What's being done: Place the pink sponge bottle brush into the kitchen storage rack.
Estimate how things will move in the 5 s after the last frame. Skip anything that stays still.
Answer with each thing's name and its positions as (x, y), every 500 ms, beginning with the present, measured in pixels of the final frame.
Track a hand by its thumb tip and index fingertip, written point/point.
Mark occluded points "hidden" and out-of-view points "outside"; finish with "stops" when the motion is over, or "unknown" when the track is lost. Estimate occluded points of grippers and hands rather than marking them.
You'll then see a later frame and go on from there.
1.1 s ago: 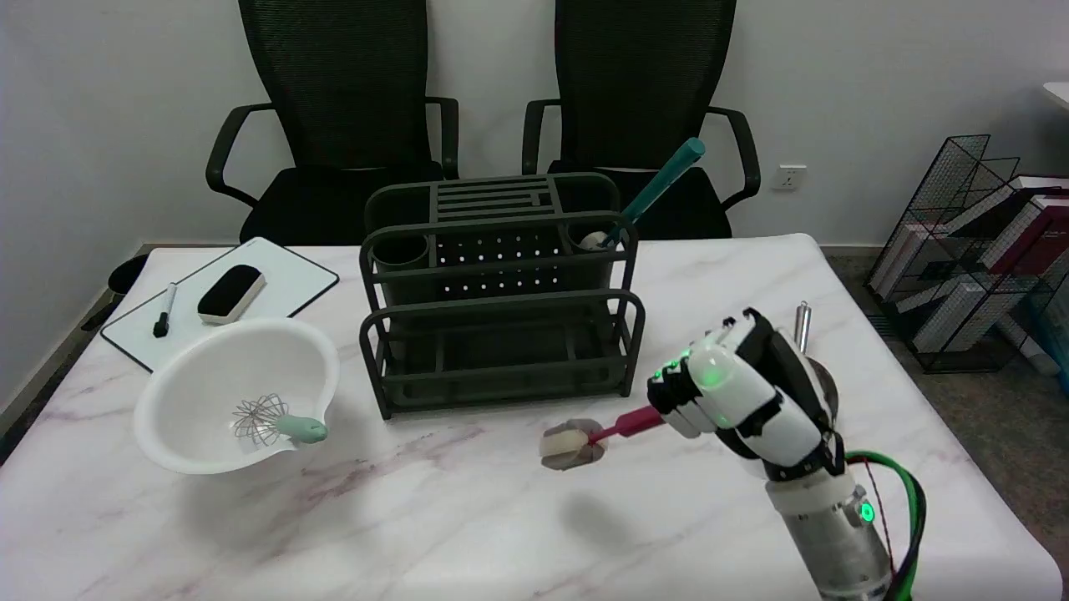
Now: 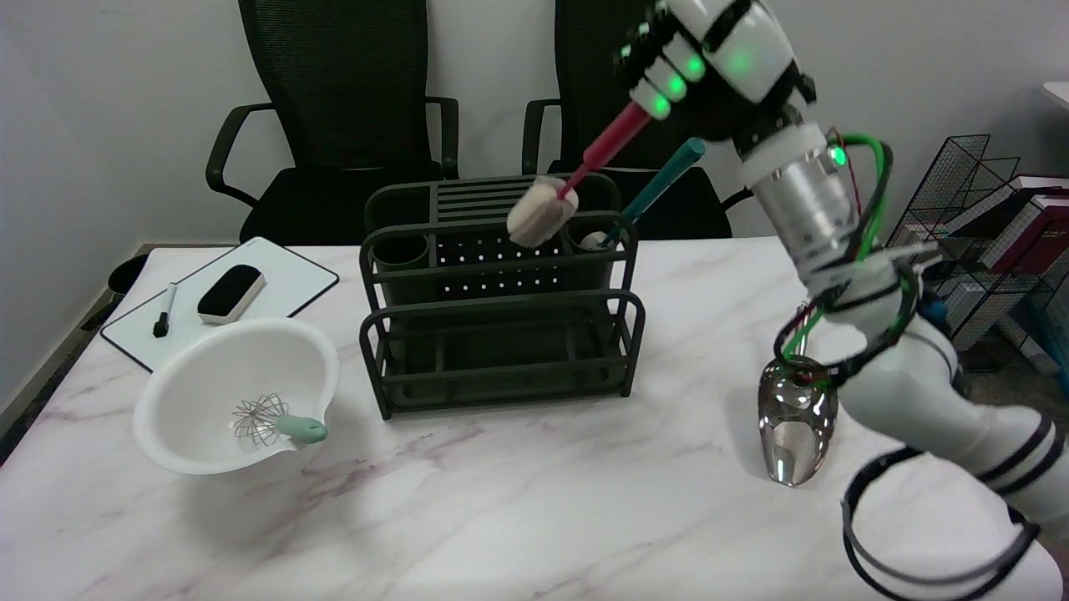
pink sponge bottle brush: (588, 164) (534, 135) (480, 106) (444, 105) (408, 107) (386, 100) (389, 128) (399, 159) (404, 177) (406, 185) (417, 207)
five-fingered robot hand: (658, 55)/(643, 42) (581, 30)/(567, 23) (503, 5)/(491, 4) (434, 0)/(419, 0) (391, 0)/(371, 0) (368, 0)/(347, 0) (371, 14)/(350, 10) (380, 44)/(357, 39) (384, 65)/(359, 56) (384, 76)/(356, 59) (376, 98)/(336, 100)

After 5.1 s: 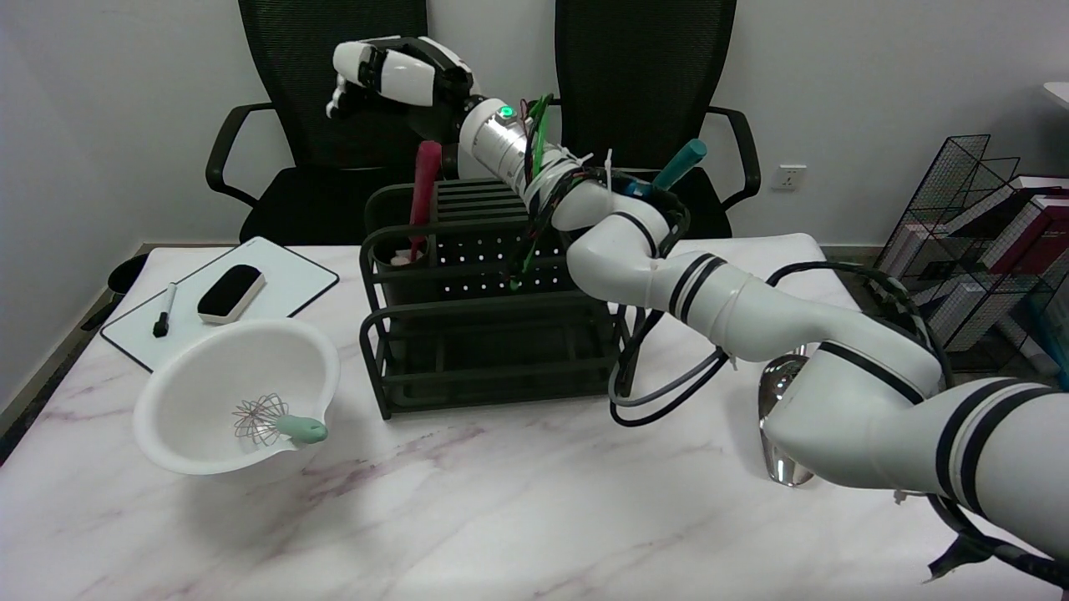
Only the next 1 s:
five-fingered robot hand: (374, 103)/(331, 110) (389, 74)/(353, 69) (401, 50)/(371, 37)

